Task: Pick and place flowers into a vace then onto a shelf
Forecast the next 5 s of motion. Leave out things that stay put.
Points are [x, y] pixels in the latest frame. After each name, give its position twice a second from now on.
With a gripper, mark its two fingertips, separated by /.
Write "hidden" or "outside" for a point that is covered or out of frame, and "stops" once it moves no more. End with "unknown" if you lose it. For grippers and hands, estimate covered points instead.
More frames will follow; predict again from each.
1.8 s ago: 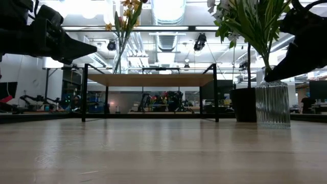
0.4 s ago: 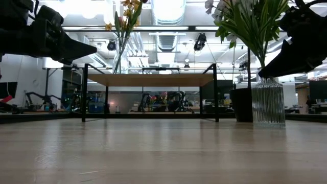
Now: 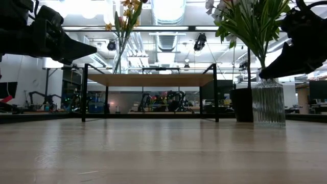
ribbed glass vase: [268, 100] [266, 97] [253, 68] [231, 41] [200, 29] [188, 34] [175, 39] [181, 29] [170, 36] [174, 42] [172, 58]
white flower bouquet: [252, 33] [250, 30] [244, 15] [236, 5] hidden hidden [171, 7] hidden [172, 4] [176, 8] [172, 18]
robot's right gripper: [260, 77]/[262, 78] [258, 73]/[260, 75] [246, 41]/[247, 46] [228, 13]/[227, 20] outside/[199, 4] [178, 14]/[180, 17] [166, 22]/[169, 25] [178, 5]/[181, 9] [168, 17]/[173, 20] [172, 24]/[178, 26] [171, 41]/[176, 42]

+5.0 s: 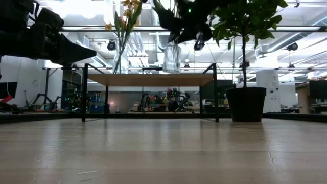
ribbed glass vase: [172, 58] [172, 61] [170, 61] [167, 60] [165, 59] stops
white flower bouquet: [172, 18] [170, 20] [167, 21] [163, 21] [159, 21] stops
robot's left gripper: [94, 51]/[94, 51] [94, 51]/[94, 51] [94, 51]/[94, 51] [94, 52]/[94, 52] [95, 53]/[95, 53] [95, 53]/[95, 53] [95, 53]/[95, 53] [95, 45]/[95, 45] [94, 39]/[94, 39] [89, 47]/[89, 47] [80, 37]/[79, 37]
robot's right gripper: [171, 41]/[176, 42] [171, 45]/[176, 46] [169, 46]/[174, 47] [166, 44]/[176, 46] [162, 30]/[172, 33] [162, 22]/[171, 26] [188, 9]/[190, 18] [228, 34]/[223, 42] [230, 44]/[226, 51] [239, 49]/[236, 55] [247, 49]/[243, 55]

